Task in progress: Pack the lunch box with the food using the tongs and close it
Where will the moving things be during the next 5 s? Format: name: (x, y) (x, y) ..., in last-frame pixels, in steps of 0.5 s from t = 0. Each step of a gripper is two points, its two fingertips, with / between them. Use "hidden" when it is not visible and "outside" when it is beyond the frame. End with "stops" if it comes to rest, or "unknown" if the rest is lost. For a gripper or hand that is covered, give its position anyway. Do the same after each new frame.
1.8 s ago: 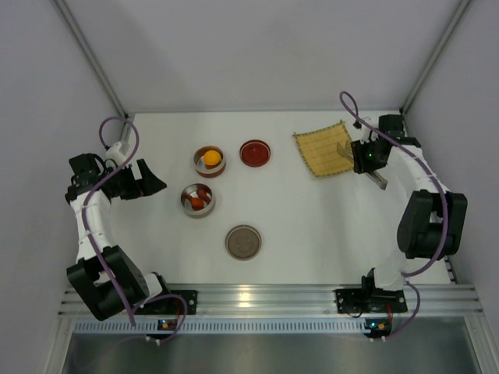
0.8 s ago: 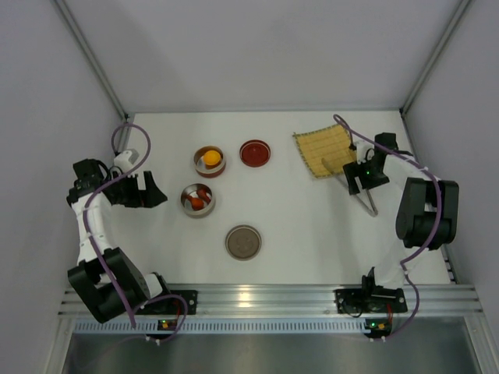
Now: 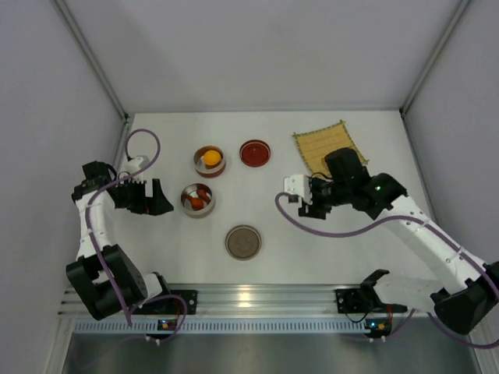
round taupe lid: (243, 242) (243, 242) (243, 242) (243, 242) (243, 242) (243, 242) (247, 225) (258, 183) (265, 181) (263, 180) (261, 182)
robot's left gripper: (155, 205)/(173, 208) (168, 202)/(187, 207) (169, 201)/(188, 205) (169, 201)/(188, 205) (169, 201)/(188, 205) (169, 201)/(188, 205) (169, 200)/(188, 204) (185, 197)/(200, 206) (214, 195)/(222, 208) (231, 182)/(235, 190) (249, 179)/(248, 190)
robot's right gripper: (299, 213)/(299, 196) (280, 253)/(274, 245) (264, 258)/(257, 251) (257, 255)/(251, 249) (255, 255)/(252, 252) (254, 256)/(252, 254) (255, 257)/(255, 256) (263, 195)/(263, 194) (264, 188)/(264, 188) (265, 189)/(265, 189) (262, 193)/(262, 193)

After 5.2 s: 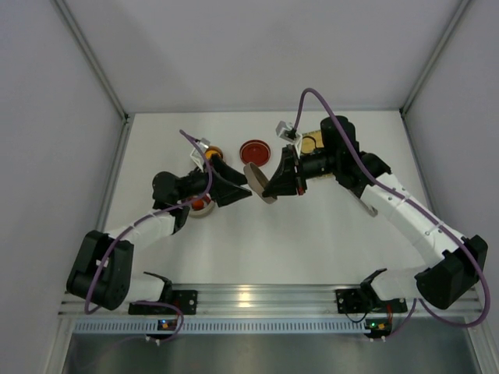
round taupe lid: (260, 183) (260, 183) (260, 180) (253, 166) (198, 175) (184, 186) (194, 193) (197, 200) stops
robot's left gripper: (252, 179)/(251, 191) (254, 180)/(253, 187) (255, 182)/(255, 183) (253, 166)/(254, 166) (194, 175)/(194, 175) (180, 179)/(180, 179) (193, 187)/(193, 187) (198, 193)/(198, 193) (195, 193)/(196, 194) (195, 191)/(197, 199) (195, 188)/(200, 198)
robot's right gripper: (262, 194)/(262, 193) (261, 194)/(261, 193) (261, 191)/(261, 191) (266, 194)/(270, 172) (308, 173)/(321, 153) (311, 180)/(324, 161) (317, 181)/(333, 163) (330, 175)/(352, 159) (329, 177)/(350, 162) stops

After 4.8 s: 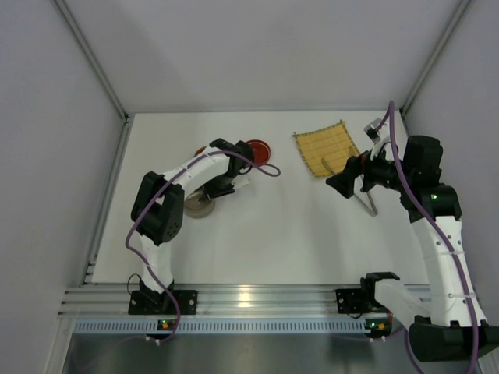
robot's left gripper: (196, 191)/(200, 200) (183, 181)/(191, 190) (193, 188)/(200, 196) (191, 189)/(197, 195) (194, 193)/(198, 197) (196, 194)/(197, 195) (195, 186)/(196, 187) (190, 192)/(191, 192) (195, 194)/(196, 194) stops

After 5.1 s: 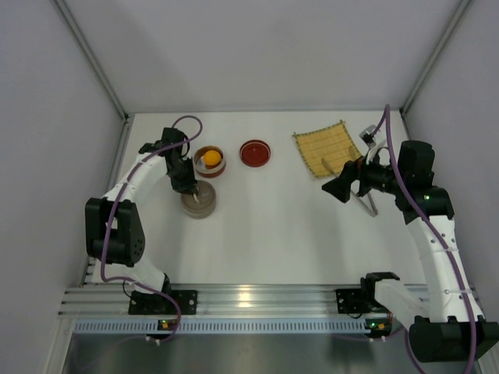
beige steel lunch container with red food: (198, 200) (198, 200) (198, 200) (197, 198) (196, 198) (197, 198) (196, 200) (196, 203) (197, 206) (199, 208) (200, 210)

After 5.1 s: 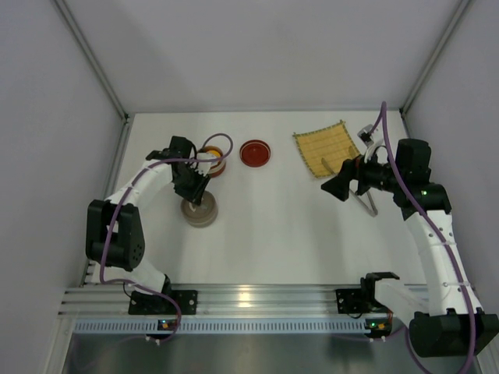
round taupe lid: (199, 207) (200, 209) (199, 209) (199, 211) (199, 213) (199, 214) (199, 214) (200, 215) (211, 213) (257, 217) (288, 227)
beige steel lunch container with red food: (200, 210) (201, 213) (201, 214) (201, 216) (200, 217) (200, 218) (200, 218) (201, 219) (212, 216) (257, 220) (288, 230)
robot's left gripper: (194, 201)/(200, 205) (195, 206)/(198, 208) (196, 209)/(197, 209) (196, 210)/(197, 210) (196, 211)/(197, 211) (196, 213)/(197, 213) (197, 213)/(197, 213) (197, 213)/(198, 214) (208, 212)/(208, 213) (256, 215)/(256, 216) (289, 225)/(289, 225)
robot's right gripper: (322, 185)/(340, 173) (322, 185)/(340, 173) (322, 185)/(340, 173) (322, 185)/(340, 173) (322, 185)/(340, 173) (322, 185)/(340, 173) (322, 185)/(340, 173) (322, 185)/(340, 173) (323, 185)/(342, 172) (363, 163)/(386, 159) (384, 157)/(402, 158)

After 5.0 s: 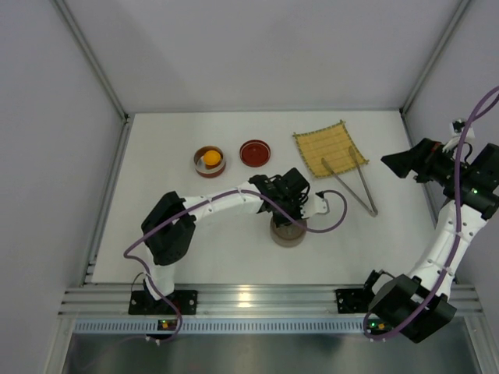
robot's left gripper: (289, 225)/(289, 225) (296, 226)/(297, 232) (293, 222)/(296, 232) (287, 211)/(290, 218) (284, 204)/(284, 204) (296, 221)/(296, 221) (296, 221)/(296, 221) (283, 184)/(291, 195) (252, 156)/(257, 167) (252, 154)/(254, 162) (255, 164)/(256, 169)
robot's right gripper: (384, 157)/(402, 158) (382, 158)/(400, 158) (380, 160)/(397, 159) (379, 163)/(397, 160) (378, 166)/(396, 163) (378, 166)/(396, 164) (378, 166)/(396, 164) (378, 167)/(396, 164) (378, 167)/(397, 164) (377, 172)/(396, 167) (375, 176)/(395, 171)

